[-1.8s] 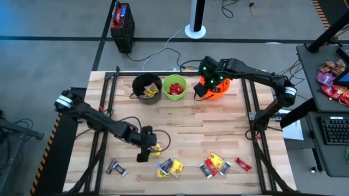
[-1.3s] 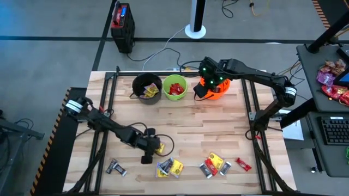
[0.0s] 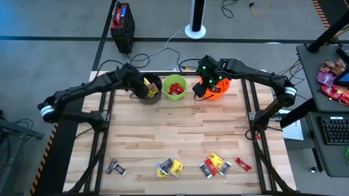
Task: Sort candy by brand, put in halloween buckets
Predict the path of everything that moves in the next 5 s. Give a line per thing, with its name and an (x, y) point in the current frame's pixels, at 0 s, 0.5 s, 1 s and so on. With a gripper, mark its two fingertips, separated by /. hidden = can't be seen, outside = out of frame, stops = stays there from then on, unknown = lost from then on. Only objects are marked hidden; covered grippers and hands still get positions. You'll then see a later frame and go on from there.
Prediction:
yellow candy packet: (146, 83) (151, 89) stops
red candy bar: (211, 167) (211, 167) (211, 167) hidden hidden hidden hidden hidden (177, 81) (174, 89) (174, 89)
yellow candy packet: (215, 161) (215, 161) (215, 161) hidden hidden hidden (209, 156) stops
robot's left gripper: (145, 86)/(146, 86) (145, 87)/(147, 89) (151, 92)/(153, 95) (154, 95)/(156, 98) (154, 95)/(156, 98) (154, 95)/(156, 98) (154, 95)/(156, 98) (156, 106)/(157, 109) (149, 126)/(150, 127) (147, 124)/(149, 126) (154, 117)/(156, 120)
robot's right gripper: (195, 91)/(200, 87) (204, 101)/(208, 97) (217, 142)/(221, 136) (215, 170)/(219, 163) (212, 172)/(215, 165) (208, 164)/(209, 161) (204, 156)/(204, 155) (184, 108)/(185, 108) (178, 81)/(179, 80) (177, 82)/(180, 79) (195, 111)/(195, 106)

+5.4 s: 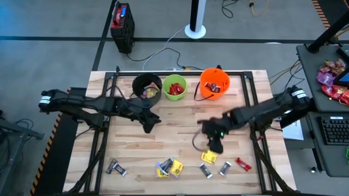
yellow candy packet: (209, 156) (209, 156) (204, 150) (193, 135) (182, 116) (178, 110) (178, 110) (168, 99) (158, 91) (151, 91) (149, 91)
robot's left gripper: (160, 118)/(161, 121) (165, 119)/(166, 122) (166, 118)/(167, 121) (169, 124)/(169, 128) (175, 121)/(175, 125) (177, 110)/(179, 115) (179, 111)/(179, 112) (178, 104)/(178, 104) (143, 81)/(143, 81) (143, 80)/(146, 82) (168, 88)/(169, 92)
robot's right gripper: (207, 145)/(207, 139) (211, 154)/(212, 148) (211, 155)/(211, 154) (200, 142)/(200, 142) (186, 113)/(186, 113) (184, 109)/(184, 108) (182, 110)/(183, 110) (182, 102)/(185, 97) (187, 89)/(190, 83) (190, 90)/(193, 84) (203, 111)/(205, 106)

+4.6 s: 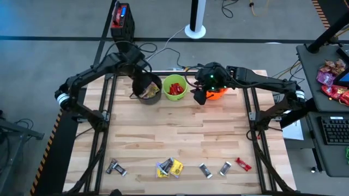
brown and silver chocolate bar: (225, 168) (225, 168) (225, 168) (225, 168) (225, 170) (219, 164) (210, 156) hidden hidden hidden (215, 88)
robot's left gripper: (144, 78)/(146, 81) (173, 98)/(173, 103) (167, 111)/(166, 115) (157, 112)/(157, 116) (156, 109)/(156, 113) (158, 108)/(157, 113) (158, 108)/(158, 112) (155, 112)/(156, 114) (156, 113)/(157, 115) (159, 142)/(160, 145) (168, 159)/(170, 163)
robot's right gripper: (191, 91)/(194, 84) (207, 119)/(210, 114) (226, 153)/(232, 148) (223, 170)/(231, 169) (221, 170)/(228, 169) (220, 168)/(221, 168) (199, 131)/(200, 131) (221, 71)/(221, 71) (216, 74)/(219, 73) (214, 74)/(220, 71) (209, 79)/(215, 75)

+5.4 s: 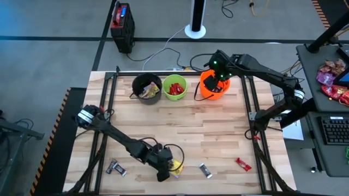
brown and silver chocolate bar: (168, 167) hidden hidden hidden hidden hidden hidden hidden hidden (168, 108) (169, 106)
robot's left gripper: (169, 164)/(170, 168) (169, 164)/(170, 166) (168, 158)/(168, 158) (167, 149)/(167, 149) (165, 146)/(171, 149) (166, 147)/(173, 150) (163, 147)/(169, 151) (163, 147)/(163, 148) (168, 129)/(168, 129) (169, 103)/(169, 103) (172, 99)/(172, 99)
robot's right gripper: (209, 81)/(214, 77) (210, 84)/(215, 79) (210, 84)/(216, 80) (210, 84)/(215, 80) (208, 86)/(213, 81) (208, 86)/(213, 82) (208, 86)/(213, 82) (208, 86)/(213, 82) (194, 95)/(197, 90) (187, 111)/(186, 103) (171, 110)/(171, 103)

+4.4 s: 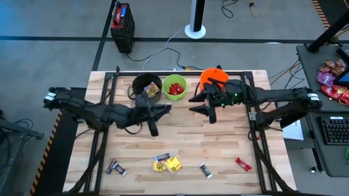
brown and silver chocolate bar: (168, 109) (169, 107) (170, 104) (171, 102) hidden hidden hidden hidden (216, 89) hidden hidden
robot's left gripper: (171, 107)/(171, 107) (172, 99)/(172, 99) (173, 101)/(173, 102) (171, 99)/(172, 104) (160, 105)/(162, 109) (162, 130)/(164, 133) (161, 152)/(163, 158) (165, 154)/(167, 161) (162, 151)/(163, 156) (164, 150)/(164, 153) (166, 134)/(168, 136)
robot's right gripper: (189, 108)/(189, 101) (174, 111)/(173, 103) (166, 109)/(166, 104) (171, 103)/(171, 103) (214, 80)/(214, 80) (214, 81)/(217, 78) (212, 78)/(218, 74) (210, 81)/(216, 77) (209, 82)/(215, 77) (209, 83)/(214, 78) (198, 91)/(202, 87)

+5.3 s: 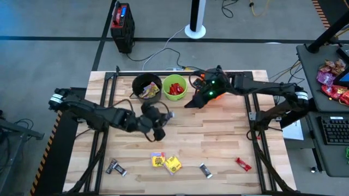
brown and silver chocolate bar: (170, 115) (174, 114) (177, 113) hidden hidden hidden hidden (213, 88) (213, 88) hidden hidden
robot's left gripper: (167, 116)/(168, 119) (173, 111)/(175, 113) (180, 109)/(181, 112) (179, 109)/(180, 111) (179, 108)/(182, 113) (169, 114)/(174, 120) (148, 129)/(153, 135) (126, 156)/(134, 157) (131, 155)/(138, 156) (152, 151)/(154, 157) (158, 156)/(159, 163)
robot's right gripper: (185, 106)/(187, 104) (177, 110)/(179, 108) (177, 110)/(180, 109) (180, 112)/(181, 111) (180, 112)/(180, 112) (200, 84)/(201, 84) (217, 79)/(221, 77) (204, 84)/(210, 80) (198, 90)/(203, 86) (197, 94)/(203, 90) (197, 97)/(203, 92)

